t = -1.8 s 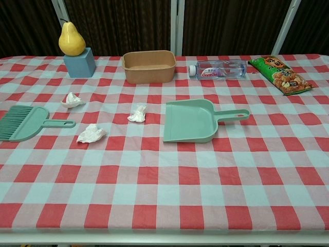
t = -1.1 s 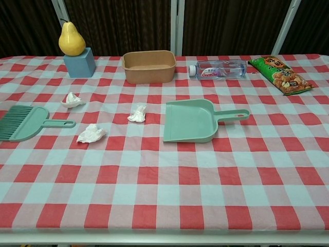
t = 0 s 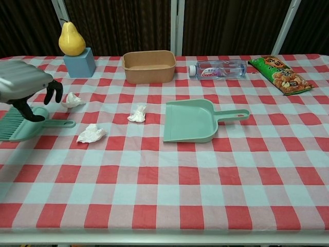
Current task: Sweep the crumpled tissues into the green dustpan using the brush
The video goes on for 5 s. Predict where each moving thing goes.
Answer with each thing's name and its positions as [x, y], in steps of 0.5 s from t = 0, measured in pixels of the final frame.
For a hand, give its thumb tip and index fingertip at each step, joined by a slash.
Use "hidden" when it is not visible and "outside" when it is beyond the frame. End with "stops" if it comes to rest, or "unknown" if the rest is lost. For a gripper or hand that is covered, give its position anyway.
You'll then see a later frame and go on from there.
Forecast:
green hand brush: [30, 123] [30, 123] [30, 123] [30, 123] [29, 121] [24, 104] [22, 97] [22, 100] [23, 102] [22, 101] [28, 94]
green dustpan: [195, 120] [195, 120] [195, 120] [195, 120] [195, 120] [195, 120] [195, 120] [195, 120] [195, 120] [191, 118] [186, 113]
left robot hand: [44, 119]/[58, 101] [45, 129]/[59, 113] [51, 130]/[64, 115] [53, 130]/[64, 119] [55, 121]/[63, 111] [47, 98]/[49, 89] [41, 89]/[40, 79] [41, 93]/[40, 83] [42, 95]/[41, 85] [42, 93]/[42, 83] [48, 83]/[47, 76]
right robot hand: outside outside outside outside outside [328, 95]/[325, 72] [286, 109]/[274, 88] [247, 122]/[233, 105] [236, 123]/[225, 109] [227, 118]/[218, 106] [221, 110]/[213, 99]

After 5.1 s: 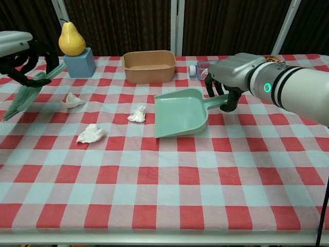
green hand brush: [30, 93] [66, 92] [93, 92] [125, 93] [128, 82] [93, 96] [115, 101] [146, 95] [136, 80] [91, 84] [61, 106]
green dustpan: [186, 112] [175, 117] [169, 117] [161, 119] [159, 120] [158, 125] [155, 126] [154, 126] [157, 124] [171, 120] [189, 118]
crumpled white tissue: [73, 101] [75, 99] [96, 104] [127, 107] [148, 110] [148, 115] [142, 118] [153, 118] [161, 117] [174, 112] [192, 110]
crumpled white tissue: [137, 115] [137, 115] [135, 114] [134, 118] [142, 124] [143, 130] [146, 136] [158, 136] [166, 134] [179, 130] [199, 128]
crumpled white tissue: [91, 134] [91, 134] [92, 134] [95, 136] [97, 133] [98, 132] [118, 135] [142, 135] [152, 132] [166, 128] [184, 126]
left robot hand: [50, 81]/[49, 74] [81, 77]/[81, 71] [107, 77]/[107, 72] [138, 77]/[138, 72] [140, 61]/[141, 55] [103, 75]/[102, 70] [126, 78]/[125, 74] [159, 72]/[156, 68] [148, 57]/[147, 52] [109, 68]/[108, 61] [83, 94]/[86, 84]
right robot hand: [221, 108]/[212, 97] [209, 111]/[200, 100] [202, 113]/[194, 103] [195, 116]/[188, 106] [194, 119]/[186, 108] [193, 120]/[184, 110] [189, 120]/[181, 110] [188, 121]/[180, 110] [191, 122]/[184, 111] [205, 117]/[198, 107] [225, 114]/[214, 100]

